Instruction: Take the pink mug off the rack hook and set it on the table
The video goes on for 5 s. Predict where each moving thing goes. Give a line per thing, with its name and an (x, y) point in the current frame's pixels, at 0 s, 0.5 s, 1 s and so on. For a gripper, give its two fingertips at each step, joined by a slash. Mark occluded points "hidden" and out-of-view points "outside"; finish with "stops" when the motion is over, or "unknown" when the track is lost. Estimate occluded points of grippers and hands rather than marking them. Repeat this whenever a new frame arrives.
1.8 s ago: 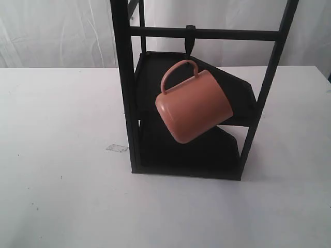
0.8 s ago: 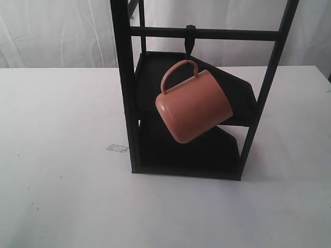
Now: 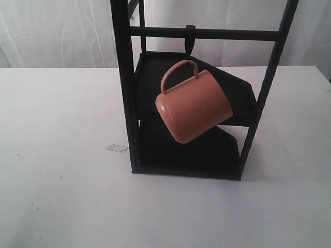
pink mug: (193, 104) (193, 104) (193, 104) (193, 104) (193, 104) (192, 104) (191, 105) (190, 105) (182, 106) (183, 106) (187, 102)
robot's right gripper: outside outside (240, 213)/(240, 213) (323, 198)/(323, 198) (249, 133)/(255, 129) (213, 116)/(227, 103) (209, 105)/(225, 91) (197, 115)/(213, 101) (187, 125)/(199, 109) (184, 121)/(193, 111) (190, 119)/(192, 118)

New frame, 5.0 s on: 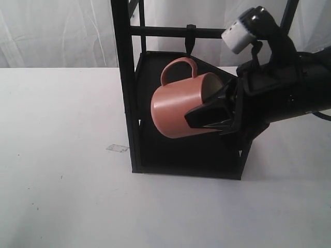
pink mug: (187, 102) (189, 102) (189, 101) (174, 128) (155, 162) (147, 181) (147, 189) (146, 197) (140, 190) (146, 200) (147, 204)
robot's right gripper: (190, 119)/(192, 118) (192, 118)/(193, 116) (194, 115)/(195, 113) (176, 121)/(177, 119) (169, 169)/(170, 165) (113, 210)/(115, 205) (114, 208)/(118, 205) (115, 216)/(118, 213) (122, 201)/(124, 198) (130, 224)/(132, 221) (129, 223)/(131, 221)

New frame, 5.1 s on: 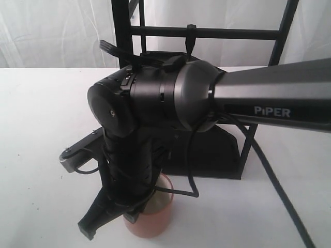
robot's right gripper: (129, 223)/(131, 221) (125, 227)/(134, 218) (126, 191)/(138, 180) (288, 147)/(288, 146) outside (326, 145)/(327, 145) outside outside outside outside outside

